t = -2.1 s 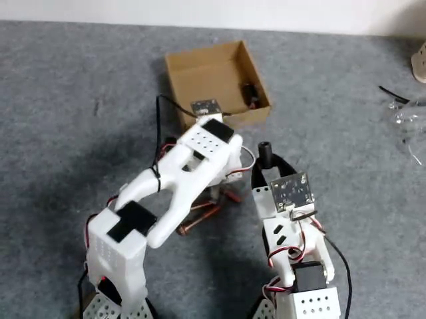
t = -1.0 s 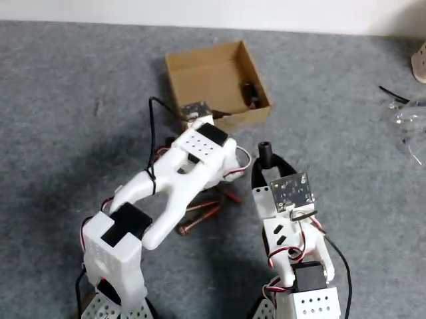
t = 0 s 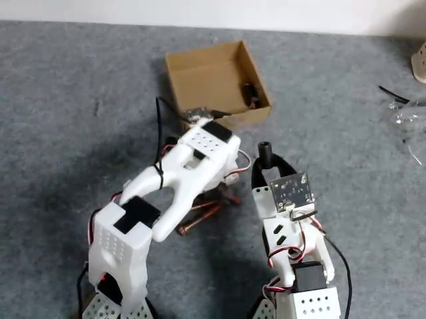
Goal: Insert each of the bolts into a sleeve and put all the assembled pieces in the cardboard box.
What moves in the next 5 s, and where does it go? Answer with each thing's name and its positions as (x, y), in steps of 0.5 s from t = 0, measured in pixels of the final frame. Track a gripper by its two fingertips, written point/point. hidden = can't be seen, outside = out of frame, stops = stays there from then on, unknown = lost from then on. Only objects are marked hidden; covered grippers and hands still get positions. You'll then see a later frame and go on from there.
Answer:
copper bolt: (218, 189) (218, 189) (211, 190) (203, 191) (198, 182) (189, 185) hidden (186, 150) (185, 140) (176, 135) (182, 140)
black sleeve: (266, 155) (266, 155) (266, 155) (266, 155) (266, 155) (266, 155) (266, 155) (266, 155) (264, 155) (232, 164) (225, 166)
copper bolt: (198, 220) (198, 220) (194, 222) (190, 223) stops
copper bolt: (194, 208) (194, 208) (189, 210) (184, 213) stops
left gripper: (210, 185)/(225, 196) (210, 185)/(224, 195) (205, 186)/(216, 192) (199, 188)/(208, 189) (194, 181)/(203, 180) (185, 183)/(194, 182) (182, 168)/(191, 166) (182, 150)/(192, 149) (172, 136)/(188, 135) (163, 132)/(177, 128) (170, 137)/(184, 134)
right gripper: (258, 158)/(273, 155) (258, 158)/(273, 155) (258, 158)/(273, 155) (258, 158)/(273, 155) (258, 158)/(273, 155) (258, 158)/(273, 155) (258, 158)/(273, 155) (258, 158)/(273, 155) (257, 158)/(272, 155) (224, 168)/(238, 161) (218, 170)/(232, 163)

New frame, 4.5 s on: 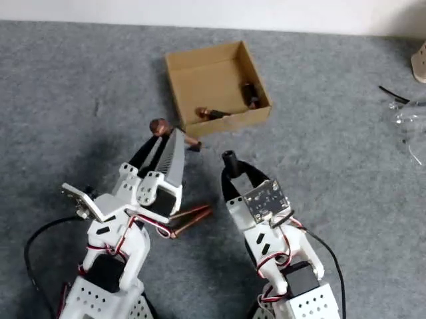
copper bolt: (176, 135) (182, 140) (188, 145) (191, 150) (190, 151) (190, 151) (189, 153) (188, 152) (179, 132) (182, 138) (198, 153)
black sleeve: (232, 164) (225, 166) (218, 168) (215, 169) stops
left gripper: (163, 132)/(177, 128) (170, 137)/(184, 134) (177, 142)/(190, 139) (182, 148)/(194, 145) (182, 151)/(194, 147) (182, 151)/(192, 147) (181, 153)/(191, 149) (182, 151)/(190, 147) (173, 129)/(181, 125) (176, 135)/(184, 131) (194, 148)/(202, 145)
right gripper: (224, 168)/(238, 161) (218, 170)/(232, 163) (212, 173)/(225, 164) (209, 174)/(221, 165) stops

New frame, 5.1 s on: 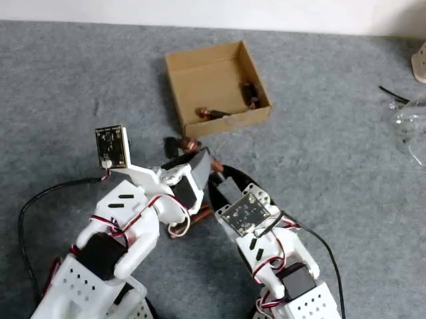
copper bolt: (202, 156) (169, 151) (146, 151) (140, 159) (134, 167) (131, 165) (132, 159) (128, 156) (156, 146) (178, 138) (186, 140)
black sleeve: (215, 170) (223, 163) (228, 159) (230, 158) (232, 158) (232, 158) (232, 158) (232, 158) (232, 158) (227, 160) (218, 165)
left gripper: (198, 151)/(206, 148) (164, 147)/(171, 143) (141, 148)/(148, 143) (135, 156)/(142, 152) (128, 164)/(135, 160) (124, 164)/(134, 158) (128, 161)/(136, 157) (124, 156)/(132, 152) (152, 141)/(159, 138) (172, 131)/(180, 129) (180, 132)/(188, 129)
right gripper: (210, 175)/(222, 166) (218, 168)/(230, 160) (223, 164)/(236, 156) (224, 163)/(237, 155) (226, 162)/(239, 155) (226, 162)/(239, 155) (226, 162)/(239, 155) (226, 162)/(239, 155) (226, 162)/(239, 155) (221, 165)/(234, 156) (213, 170)/(226, 161)

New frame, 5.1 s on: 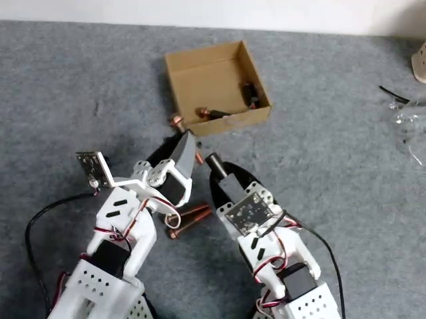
copper bolt: (187, 140) (196, 139) (192, 137) (194, 140) (192, 138) (184, 136) (185, 137) (185, 137) (186, 138) (188, 141) (193, 145)
black sleeve: (216, 166) (214, 170) (213, 170) (213, 170) (213, 169) (212, 169) (211, 169) (210, 170) (206, 172) (208, 172) (212, 171)
left gripper: (182, 132)/(189, 130) (190, 132)/(198, 130) (186, 130)/(194, 128) (188, 132)/(195, 130) (185, 130)/(192, 128) (177, 129)/(184, 127) (178, 129)/(185, 127) (178, 130)/(185, 128) (178, 131)/(186, 129) (180, 135)/(188, 133) (185, 140)/(192, 137)
right gripper: (211, 171)/(224, 162) (208, 175)/(221, 165) (208, 175)/(220, 165) (208, 175)/(220, 165) (207, 175)/(220, 165) (207, 175)/(220, 165) (206, 175)/(219, 165) (205, 175)/(218, 165) (201, 178)/(213, 168) (203, 177)/(215, 167) (206, 176)/(218, 166)

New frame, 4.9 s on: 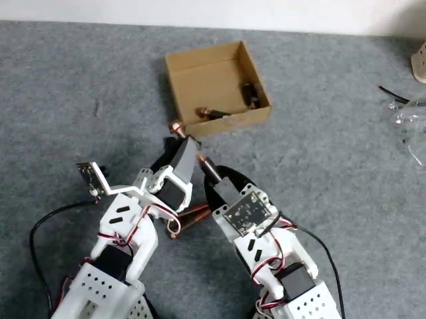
copper bolt: (190, 143) (201, 153) (210, 161) (224, 170) (230, 165) (232, 163) (240, 161) (243, 161) (244, 162) (251, 157) (250, 133)
black sleeve: (211, 171) (214, 170) (216, 169) (222, 166) (228, 161) (230, 159) (238, 157) (241, 158) (242, 158) (249, 153) (248, 129)
left gripper: (182, 138)/(190, 136) (193, 146)/(201, 144) (202, 153)/(210, 151) (195, 150)/(221, 149) (186, 147)/(210, 144) (145, 134)/(168, 129) (143, 140)/(150, 139) (142, 141)/(146, 141) stops
right gripper: (206, 176)/(218, 166) (208, 175)/(221, 165) (210, 174)/(223, 164) (216, 170)/(229, 161) (221, 166)/(234, 157) (224, 163)/(237, 156) (231, 160)/(244, 153) (234, 160)/(248, 154) (236, 161)/(249, 154) (242, 155)/(256, 149) (241, 134)/(255, 128)

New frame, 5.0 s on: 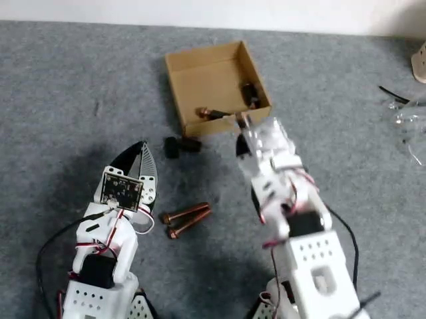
copper bolt: (250, 133) (237, 106) (238, 99) (237, 102) (228, 106) stops
black sleeve: (248, 129) (235, 102) (236, 95) (236, 98) hidden (224, 106) stops
right gripper: (241, 134)/(255, 128) (229, 105)/(242, 99) (230, 97)/(243, 93) (229, 101)/(244, 96) (223, 97)/(250, 89) (244, 94)/(271, 87) (248, 85)/(277, 78) (252, 112)/(284, 102) (260, 158)/(293, 146) (253, 181)/(284, 169) (246, 188)/(277, 176)

